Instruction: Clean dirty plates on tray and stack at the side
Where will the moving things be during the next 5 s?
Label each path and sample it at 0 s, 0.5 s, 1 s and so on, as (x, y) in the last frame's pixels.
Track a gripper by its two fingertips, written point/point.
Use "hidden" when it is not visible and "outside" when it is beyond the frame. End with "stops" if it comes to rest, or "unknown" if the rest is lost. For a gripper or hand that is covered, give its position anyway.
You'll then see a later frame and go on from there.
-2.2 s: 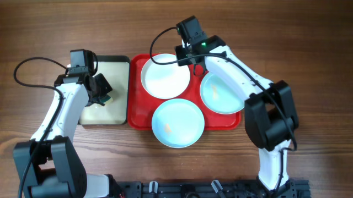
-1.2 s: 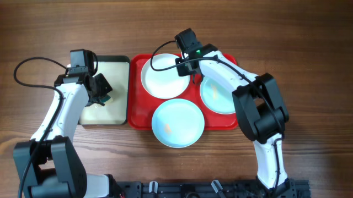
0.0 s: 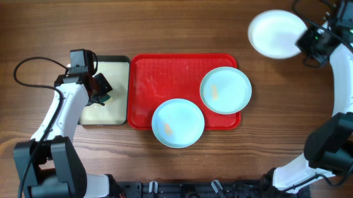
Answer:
white plate: (277, 34) (274, 64) (271, 68) stops
robot's right gripper: (304, 48)/(304, 48) (295, 76)/(295, 76) (290, 82)/(291, 83) (285, 83)/(289, 86) (263, 76)/(278, 86) (212, 90)/(229, 89) (200, 113)/(208, 112) (199, 111)/(205, 110) stops

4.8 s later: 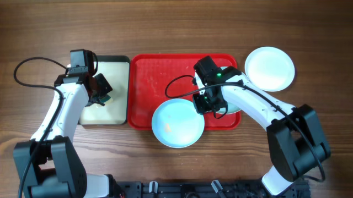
light blue plate: (178, 123) (178, 123) (177, 123) (177, 123) (177, 123) (176, 123) (169, 104) (164, 84) (163, 79) stops
green and yellow sponge: (105, 100) (105, 100) (105, 100) (105, 100) (105, 100) (105, 100) (105, 100) (105, 100) (105, 99) (106, 92) (121, 69)
robot's left gripper: (99, 95)/(99, 95) (99, 95)/(99, 95) (99, 95)/(99, 95) (99, 95)/(99, 95) (99, 95)/(99, 95) (99, 95)/(99, 95) (99, 95)/(99, 95) (99, 95)/(99, 95) (99, 95)/(99, 95) (103, 88)/(103, 88) (109, 62)/(109, 62)
robot's right gripper: (199, 111)/(203, 110) (195, 113)/(200, 112) (196, 108)/(200, 107) (199, 112)/(201, 111) (199, 112)/(202, 112) (200, 114)/(202, 114) (189, 94)/(189, 94) (188, 81)/(188, 81) (187, 66)/(194, 66) (186, 76)/(190, 76) (187, 78)/(191, 77)

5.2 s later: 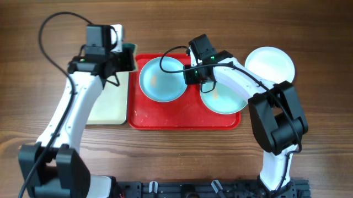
green and yellow sponge: (131, 57) (145, 69) (149, 79) stops
robot's left gripper: (127, 59)/(127, 59) (142, 69)/(142, 69) (147, 76)/(147, 76) (145, 76)/(145, 76) stops
robot's right gripper: (187, 79)/(190, 78) (187, 78)/(188, 78) (187, 78)/(187, 78) (185, 77)/(188, 77) (184, 75)/(184, 75) (185, 75)/(187, 75) (184, 72)/(188, 72) (186, 71)/(188, 71) (187, 73)/(188, 73) stops

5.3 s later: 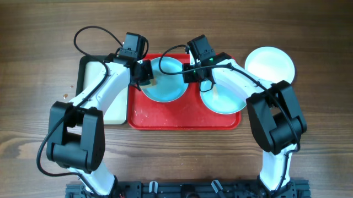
green and yellow sponge: (147, 80) (153, 83) (160, 78) (160, 77) (153, 80) (158, 82) (161, 80) (154, 81) (170, 84) (146, 79) (119, 90)
robot's left gripper: (141, 77)/(142, 77) (148, 81)/(148, 81) (165, 82)/(165, 82) (151, 65)/(151, 65) (150, 81)/(150, 81) (162, 79)/(162, 79) (158, 72)/(158, 72) (150, 82)/(150, 82) (171, 82)/(171, 82) (165, 80)/(165, 79) (92, 95)/(92, 95)

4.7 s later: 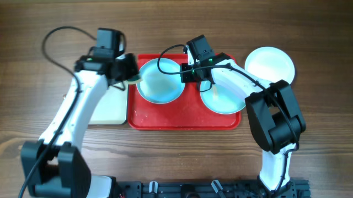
light blue plate: (161, 81) (161, 81) (162, 80) (155, 75) (141, 67) (127, 59) (120, 63) (136, 80) (148, 80) (147, 81) (136, 40)
green and yellow sponge: (133, 76) (109, 99) (98, 109) (96, 109) stops
robot's left gripper: (129, 71)/(130, 71) (93, 100)/(93, 100) (95, 103)/(95, 103) (89, 104)/(89, 104) stops
robot's right gripper: (184, 75)/(184, 75) (185, 76)/(185, 76) (186, 77)/(186, 77) (193, 67)/(193, 66) (185, 35)/(185, 35) (145, 47)/(145, 47) (124, 41)/(124, 41) (162, 61)/(163, 61) (174, 73)/(186, 70) (164, 75)/(171, 73) (163, 33)/(163, 33)

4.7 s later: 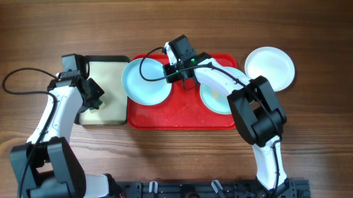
light blue plate: (147, 81) (130, 32) (112, 58) (102, 49) (104, 40) (104, 37) (116, 45) (130, 53) (149, 61) (206, 63) (262, 65)
robot's right gripper: (167, 73)/(167, 73) (160, 10)/(160, 10) (134, 46)/(134, 46) (113, 37)/(113, 37) (105, 30)/(105, 29) (104, 26)/(104, 26) (107, 27)/(107, 26) (138, 61)/(138, 61) (174, 45)/(174, 45) (240, 43)/(240, 43) (305, 69)/(305, 69)

